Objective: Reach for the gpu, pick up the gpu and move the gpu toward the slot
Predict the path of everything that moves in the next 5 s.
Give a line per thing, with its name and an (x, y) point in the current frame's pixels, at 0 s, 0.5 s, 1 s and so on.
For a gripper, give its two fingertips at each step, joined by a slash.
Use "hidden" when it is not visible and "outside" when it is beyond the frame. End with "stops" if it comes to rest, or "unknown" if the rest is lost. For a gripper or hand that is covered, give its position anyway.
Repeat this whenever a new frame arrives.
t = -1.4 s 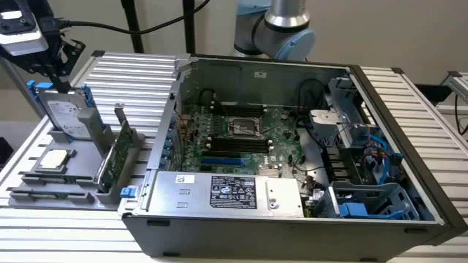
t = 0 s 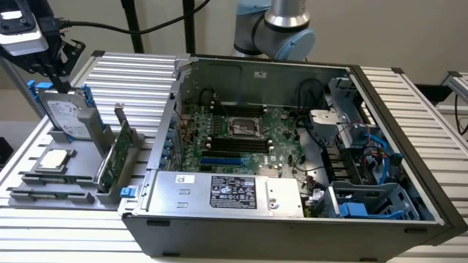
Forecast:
black two-finger gripper: (61, 92)/(67, 91) (67, 97)/(73, 96) (72, 102)/(78, 101) (78, 107)/(84, 106) (85, 112)/(91, 111) (90, 116)/(96, 115) (94, 118)/(100, 117) (94, 118)/(100, 117) (94, 118)/(100, 117) (93, 119)/(100, 117) (89, 120)/(102, 118)

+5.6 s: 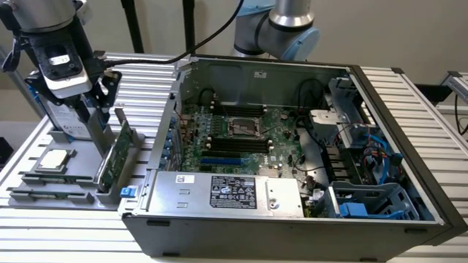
black two-finger gripper: (85, 123)/(105, 121) (87, 126)/(107, 124) (89, 131)/(109, 129) (91, 136)/(110, 134) (93, 140)/(112, 138) (97, 146)/(115, 143) (100, 150)/(117, 148) (103, 154)/(120, 151) (104, 156)/(121, 153) stops

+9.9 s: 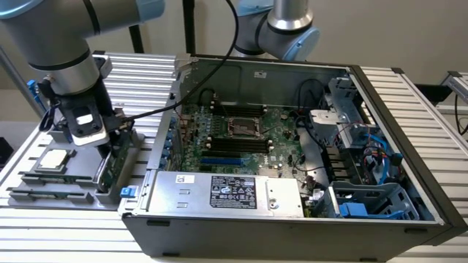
green graphics card: (115, 155) (114, 154) (114, 152) (112, 149) (111, 145) (109, 141) (107, 136) (105, 131) (104, 125) (106, 116) (110, 107)
black two-finger gripper: (107, 156)/(117, 155) (106, 156)/(117, 154) (105, 154)/(116, 152) (104, 152)/(114, 149) (102, 147)/(113, 145) (101, 141)/(111, 139) (99, 135)/(110, 133) (97, 129)/(108, 127) (97, 122)/(107, 119) (98, 111)/(110, 109) (102, 100)/(115, 99)

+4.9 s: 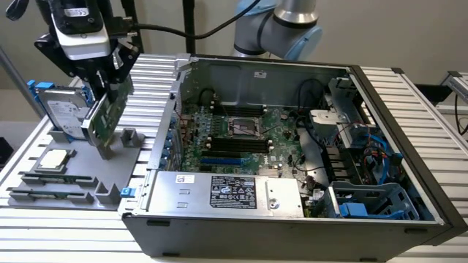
green graphics card: (108, 109) (117, 100) (127, 91) (140, 88) (153, 87) (168, 87) (183, 87) (200, 87) (216, 87) (231, 88) (238, 89)
black two-finger gripper: (100, 102)/(113, 101) (109, 91)/(122, 90) (119, 80)/(132, 80) (134, 76)/(147, 75) (149, 74)/(163, 74) (165, 74)/(178, 75) (181, 75)/(195, 76) (197, 76)/(210, 77) (212, 77)/(226, 78) (227, 78)/(241, 80) (234, 79)/(248, 80)

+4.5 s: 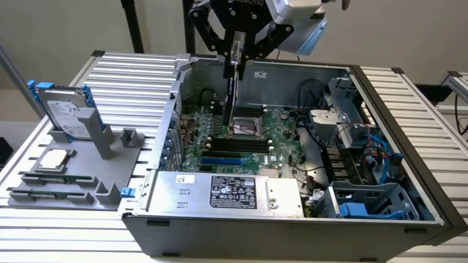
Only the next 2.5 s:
green graphics card: (231, 88) (238, 89) (246, 90) (252, 91) (255, 93) (258, 94)
black two-finger gripper: (227, 78)/(241, 80) (234, 79)/(248, 80) (242, 80)/(255, 81) (248, 81)/(261, 82) (250, 82)/(263, 84) (253, 83)/(265, 86)

